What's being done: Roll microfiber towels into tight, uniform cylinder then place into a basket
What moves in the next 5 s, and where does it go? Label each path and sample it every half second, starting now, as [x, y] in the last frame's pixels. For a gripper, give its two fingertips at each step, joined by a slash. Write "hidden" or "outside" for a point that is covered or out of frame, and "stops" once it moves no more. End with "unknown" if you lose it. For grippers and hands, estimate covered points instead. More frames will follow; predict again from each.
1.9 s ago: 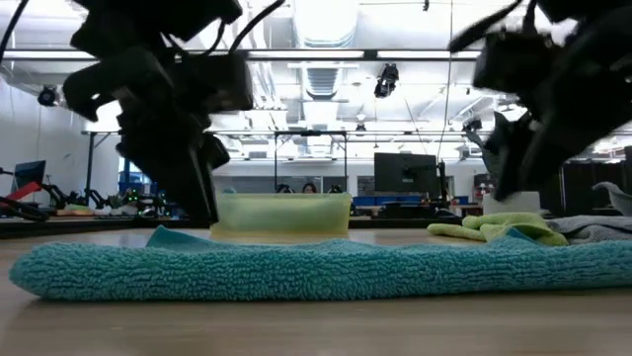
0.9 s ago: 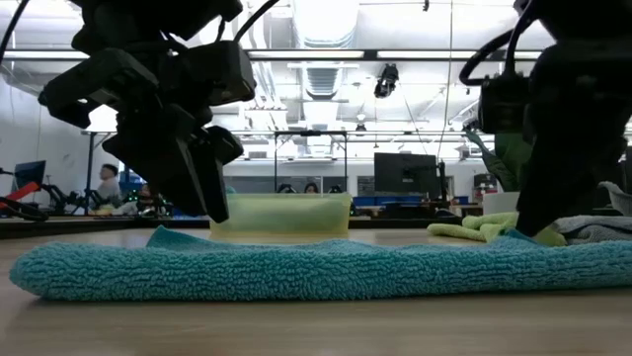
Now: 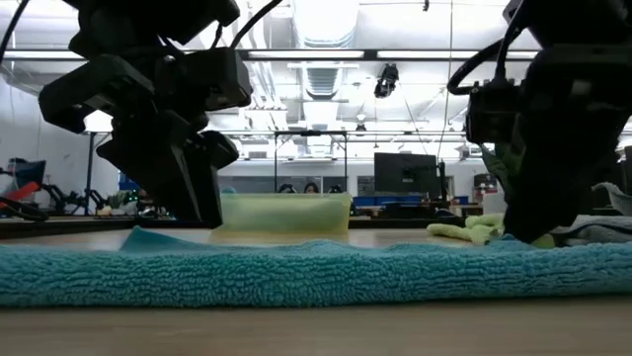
teal microfiber towel: [314, 273] [314, 273] [314, 273] [329, 266] [343, 260] [357, 253] [359, 259] [361, 264] [365, 264] [384, 259] [386, 261]
robot's left gripper: [218, 218]/[200, 215] [205, 231]/[186, 229] [205, 231]/[187, 229] [203, 233]/[184, 231] [190, 241]/[169, 241] [239, 212]/[221, 214] [289, 173]/[276, 173] [282, 211]/[268, 216] [330, 168]/[322, 166] [377, 193]/[374, 190] [368, 241]/[364, 241]
robot's right gripper: [513, 226]/[508, 248] [522, 234]/[517, 252] [515, 236]/[509, 248] [504, 239]/[503, 241] [525, 246]/[522, 246] [517, 177]/[514, 175] [561, 248]/[557, 245] [575, 246]/[570, 243] [589, 233]/[584, 230] outside outside

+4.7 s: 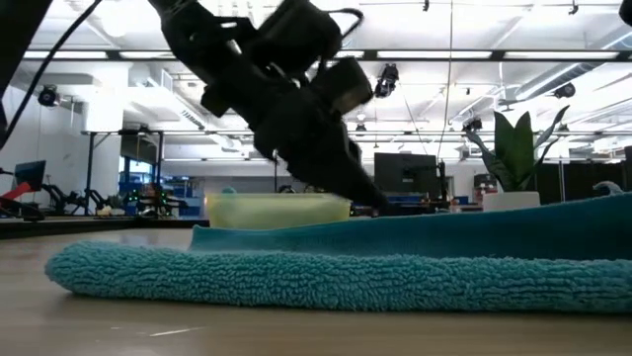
teal microfiber towel: [389, 259] [384, 262] [375, 266] [355, 274] [343, 281] [339, 283] [334, 286] [330, 288] [327, 290] stops
robot's left gripper: [388, 203]/[386, 200] [362, 241]/[356, 240] [343, 252]/[330, 251] [328, 248]/[313, 246] [325, 249]/[311, 248] [324, 247]/[311, 249] [328, 243]/[318, 246] [325, 243]/[314, 247] [319, 245]/[305, 250] [313, 248]/[301, 257] [319, 241]/[306, 250]
robot's right gripper: outside/[630, 222] outside outside outside outside outside [535, 138]/[526, 133] [466, 225]/[462, 220] [494, 103]/[469, 115] [454, 158]/[426, 191] [456, 237]/[424, 258]

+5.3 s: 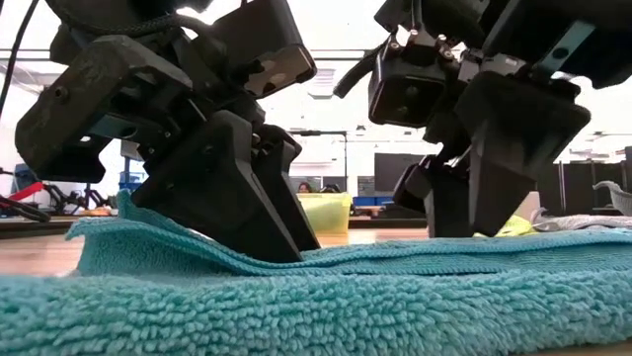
teal microfiber towel: [322, 293] [322, 293] [322, 294] [322, 295] [308, 275] [344, 261] [346, 263] [349, 262] [354, 261] [359, 261] [366, 259]
robot's left gripper: [319, 241]/[307, 250] [321, 239]/[309, 248] [319, 241]/[307, 250] [318, 236]/[304, 245] [278, 126]/[256, 120] [289, 158]/[267, 149] [291, 171]/[273, 163] [300, 217]/[284, 214] [294, 191]/[266, 164] [267, 251]/[243, 215] [274, 253]/[255, 223]
robot's right gripper: [485, 225]/[448, 256] [470, 230]/[436, 256] [462, 262]/[441, 275] [457, 274]/[457, 275] [431, 246]/[431, 246] [445, 257]/[444, 257] [426, 226]/[426, 226] [450, 240]/[450, 240] [455, 243]/[454, 242] stops

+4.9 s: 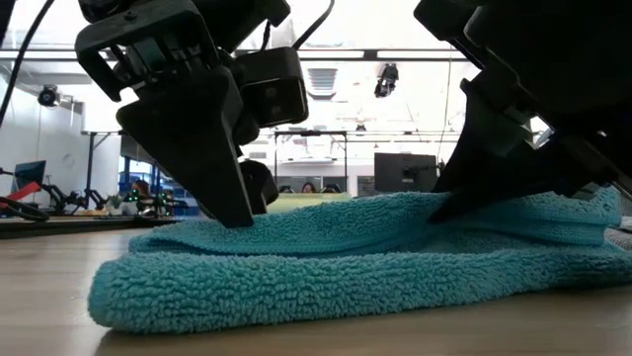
teal microfiber towel: [363, 260] [377, 257] [391, 253] [395, 255] [391, 261] [387, 266] [381, 271] [373, 277] [361, 278] [350, 278] [349, 280]
robot's left gripper: [273, 253]/[251, 217] [272, 255]/[262, 241] [261, 249]/[260, 249] [261, 228]/[261, 228] [254, 259]/[254, 259] [246, 240]/[246, 240] [236, 248]/[236, 248] [219, 286]/[219, 286] [208, 290]/[208, 291] stops
robot's right gripper: [456, 242]/[456, 242] [457, 242]/[457, 242] [464, 244]/[464, 244] [481, 261]/[481, 261] [497, 276]/[497, 276] [514, 281]/[514, 281] [515, 289]/[515, 289] [518, 300]/[518, 300] [562, 261]/[530, 239] [536, 122]/[502, 115] [529, 257]/[529, 257]

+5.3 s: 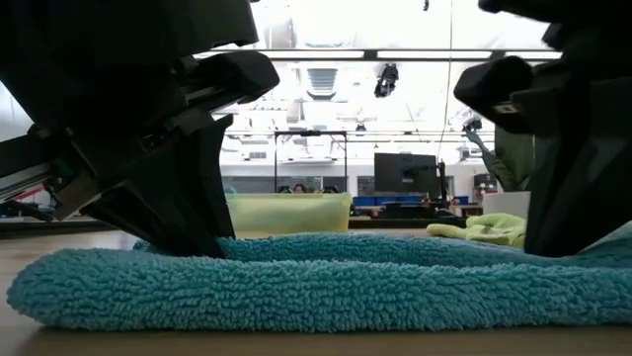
teal microfiber towel: [348, 282] [340, 283] [333, 285] [326, 287] stops
robot's left gripper: [213, 285]/[213, 285] [205, 238]/[183, 253] [231, 87]/[216, 90] [283, 199]/[274, 186] [299, 277]/[295, 262] [262, 230]/[252, 201] [294, 193]/[280, 124] [325, 179]/[319, 60] [289, 239]/[296, 153] [277, 263]/[285, 171] [283, 280]/[291, 186]
robot's right gripper: [538, 252]/[538, 252] [547, 293]/[547, 293] [540, 293]/[540, 293] [543, 273]/[542, 273] [513, 286]/[512, 286] [511, 271]/[510, 271] [518, 281]/[518, 281] [518, 283]/[518, 283] stops

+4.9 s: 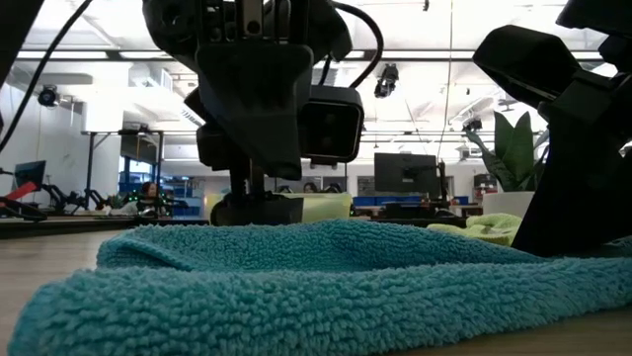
teal microfiber towel: [325, 286] [323, 286] [318, 287] [314, 289] [312, 285] [324, 268] [332, 259] [332, 260] [347, 253] [355, 250] [355, 253]
robot's left gripper: [282, 267]/[288, 170] [286, 292]/[290, 218] [270, 283]/[266, 231] [236, 298]/[235, 296] [231, 269]/[231, 269] [225, 260]/[225, 260] [237, 230]/[237, 230] [219, 236]/[219, 236] [211, 256]/[210, 256] [232, 237]/[232, 237] [238, 226]/[238, 226]
robot's right gripper: [520, 287]/[520, 286] [515, 282]/[515, 282] [508, 281]/[508, 281] [506, 270]/[506, 270] [500, 242]/[500, 242] [501, 239]/[500, 239] [495, 203]/[494, 203] [510, 211]/[510, 211] [521, 210]/[520, 210] [483, 181]/[482, 179] [505, 216]/[480, 195]

